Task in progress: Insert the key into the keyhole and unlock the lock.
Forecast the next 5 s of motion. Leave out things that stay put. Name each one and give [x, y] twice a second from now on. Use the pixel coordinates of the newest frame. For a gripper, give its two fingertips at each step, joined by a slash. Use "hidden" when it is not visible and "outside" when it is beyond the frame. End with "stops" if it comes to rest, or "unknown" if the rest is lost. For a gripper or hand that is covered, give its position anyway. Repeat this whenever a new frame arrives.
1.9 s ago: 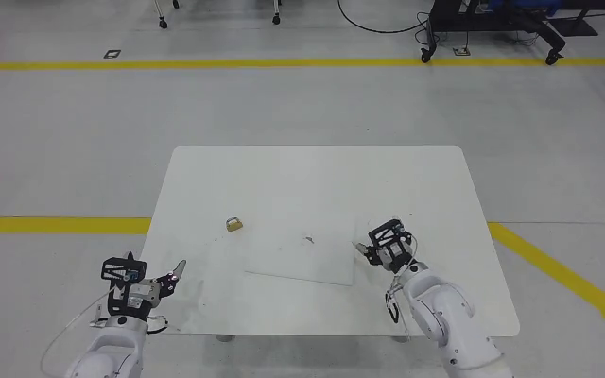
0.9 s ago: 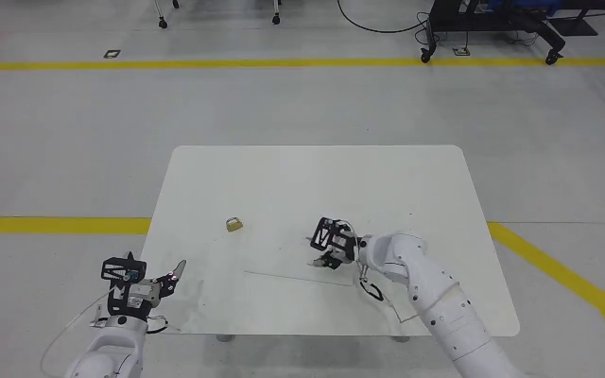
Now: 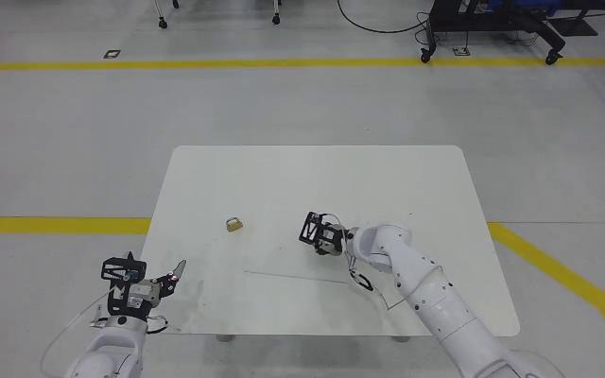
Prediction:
small silver key: [308, 238] [321, 226] [342, 227] [353, 231] [349, 233] [344, 236] [337, 236] [328, 234] [322, 235] [320, 238] [318, 241]
robot's left gripper: [127, 256]/[188, 264] [127, 256]/[188, 264] [127, 256]/[188, 264] [137, 248]/[196, 263] [270, 253]/[270, 317] [285, 248]/[277, 294] [293, 247]/[280, 279] [305, 246]/[300, 261] [312, 239]/[310, 247] [317, 242]/[316, 244] [314, 241]/[314, 241]
robot's right gripper: [305, 236]/[305, 236] [313, 224]/[313, 224] [346, 224]/[347, 223] [352, 228]/[353, 228] [352, 228]/[353, 228] [352, 228]/[353, 228] [326, 238]/[327, 237] [330, 221]/[330, 220] [323, 229]/[323, 229] [320, 234]/[320, 234] [320, 235]/[320, 234]

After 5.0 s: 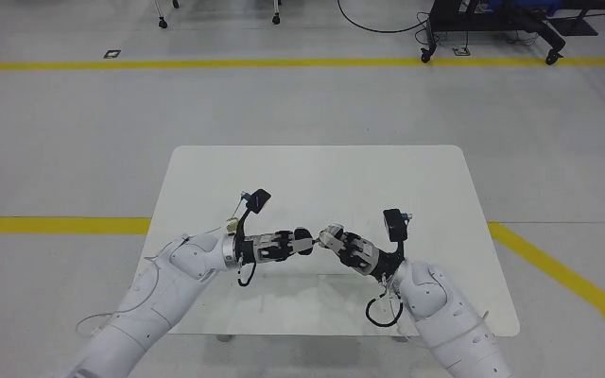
small silver key: [318, 241] [313, 248] [312, 254] [312, 260] [311, 266] [310, 266] [309, 266] [308, 267] [308, 269] [314, 265] [337, 251]
robot's left gripper: [314, 241]/[314, 241] [307, 251]/[307, 251] [303, 256]/[303, 256] [308, 266]/[309, 266] [306, 268]/[306, 268] [306, 266]/[306, 267] [302, 265]/[302, 265] [302, 266]/[302, 267] [302, 268]/[302, 268] [301, 267]/[304, 271] [216, 230]/[246, 264]
robot's right gripper: [320, 235]/[320, 234] [333, 245]/[333, 222] [338, 257]/[338, 221] [318, 276]/[319, 250] [308, 277]/[310, 265] [307, 269]/[307, 269] [305, 271]/[305, 271] [305, 277]/[309, 263] [307, 271]/[308, 267] [308, 271]/[308, 270] [347, 246]/[346, 245]

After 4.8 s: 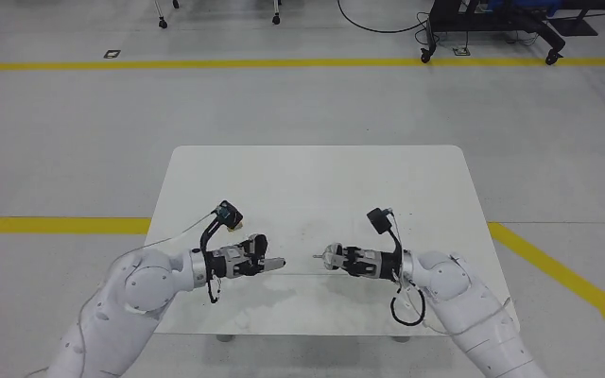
small silver key: [321, 256] [359, 243] [359, 243] [359, 243] [359, 243] [359, 243] [359, 243] [359, 243] [343, 250] [320, 264] [317, 265]
brass padlock: [233, 224] [233, 224] [233, 224] [233, 224] [234, 224] [234, 224] [242, 219] [266, 224] [280, 208] [309, 199] [317, 208]
robot's left gripper: [265, 243]/[285, 264] [190, 214]/[226, 244] [176, 193]/[217, 235] [213, 195]/[235, 236] [228, 207]/[240, 231] [235, 216]/[241, 227] [241, 214]/[241, 214] [273, 228]/[273, 228] [274, 215]/[274, 215] [306, 190]/[306, 190] [314, 199]/[314, 199]
robot's right gripper: [322, 257]/[322, 257] [361, 244]/[361, 243] [361, 244]/[361, 243] [361, 244]/[361, 243] [361, 244]/[361, 243] [361, 244]/[361, 243] [361, 244]/[361, 243] [361, 244]/[361, 243] [351, 247]/[351, 247] [321, 264]/[321, 263] [318, 265]/[318, 265]

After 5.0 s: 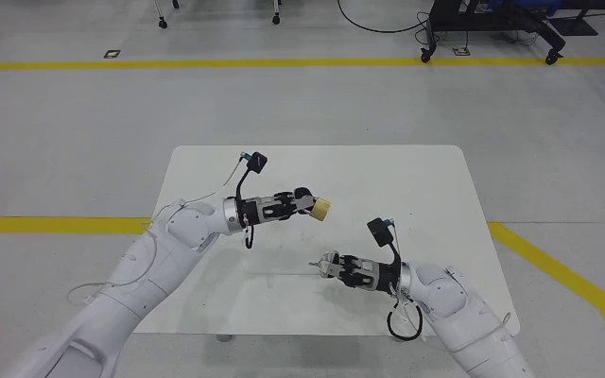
small silver key: [317, 265] [304, 263] [311, 258] [315, 251] [316, 251] [314, 253] [320, 250] [317, 254] [325, 249] [327, 241] [330, 233]
brass padlock: [317, 208] [329, 216] [325, 228] [327, 227] [327, 229] [324, 231] [325, 236] [317, 223] [301, 189] [311, 199] [322, 209]
robot's left gripper: [314, 199]/[314, 199] [327, 207]/[327, 208] [324, 218]/[324, 219] [322, 221]/[322, 222] [323, 224]/[323, 224] [321, 224]/[321, 224] [319, 232]/[319, 233] [312, 218]/[312, 218] [294, 185]/[294, 185] [307, 192]/[307, 192] [319, 205]/[319, 205]
robot's right gripper: [318, 265]/[318, 265] [306, 263]/[306, 263] [312, 258]/[312, 258] [317, 251]/[318, 250] [318, 250]/[318, 250] [314, 253]/[315, 253] [321, 251]/[321, 251] [317, 255]/[317, 254] [328, 250]/[328, 250] [344, 240]/[344, 240] [343, 235]/[342, 235]

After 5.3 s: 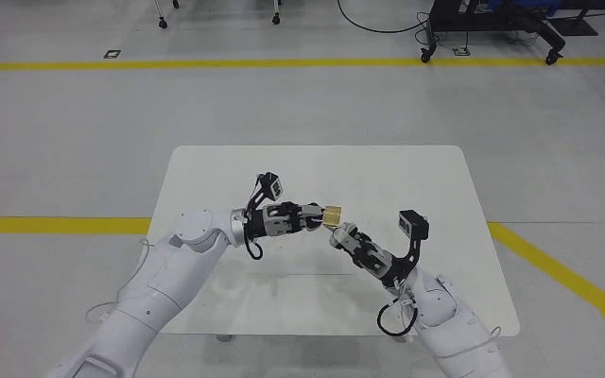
small silver key: [331, 229] [348, 212] [360, 199] [353, 199] [344, 203] [331, 214] [351, 221] [354, 221] [346, 226] [337, 232] [342, 215]
brass padlock: [328, 215] [327, 213] [328, 212] [330, 215] [328, 218] [321, 220] [299, 203] [278, 194] [280, 197] [288, 203] [282, 206]
robot's left gripper: [323, 211]/[323, 210] [322, 220]/[322, 220] [320, 210]/[320, 210] [327, 219]/[327, 219] [327, 214]/[327, 214] [328, 212]/[329, 212] [306, 194]/[306, 194] [282, 181]/[282, 181] [289, 184]/[289, 183] [298, 196]/[297, 195] [294, 198]/[294, 198]
robot's right gripper: [335, 231]/[335, 231] [344, 216]/[344, 216] [369, 196]/[369, 196] [351, 197]/[351, 197] [346, 205]/[345, 205] [332, 214]/[331, 214] [355, 223]/[355, 222] [357, 222]/[356, 222] [353, 222]/[353, 222] [337, 235]/[338, 235] [348, 216]/[348, 216]

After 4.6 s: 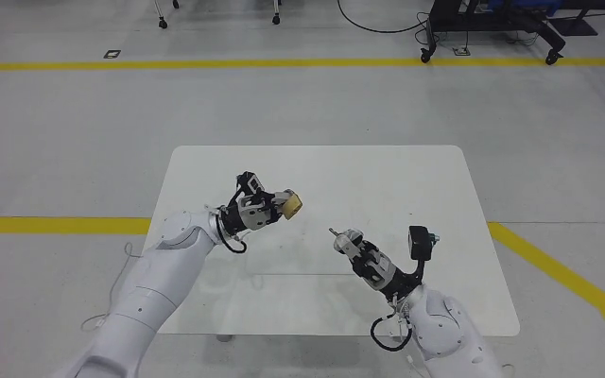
small silver key: [336, 233] [344, 211] [325, 234] [324, 238] [328, 235] [328, 233] [324, 234] [320, 235] stops
brass padlock: [289, 204] [281, 206] [289, 209] [298, 212] [302, 214] [304, 217] [305, 221] [307, 226] stops
robot's left gripper: [298, 196]/[297, 195] [290, 199]/[290, 198] [297, 203]/[297, 203] [308, 208]/[308, 208] [308, 208]/[308, 208] [304, 216]/[304, 216] [311, 224]/[311, 224] stops
robot's right gripper: [337, 236]/[337, 235] [346, 214]/[346, 214] [327, 238]/[327, 237] [325, 241]/[326, 241] [325, 241]/[325, 241] [336, 236]/[336, 236] [324, 237]/[324, 237] [320, 238]/[320, 237] stops

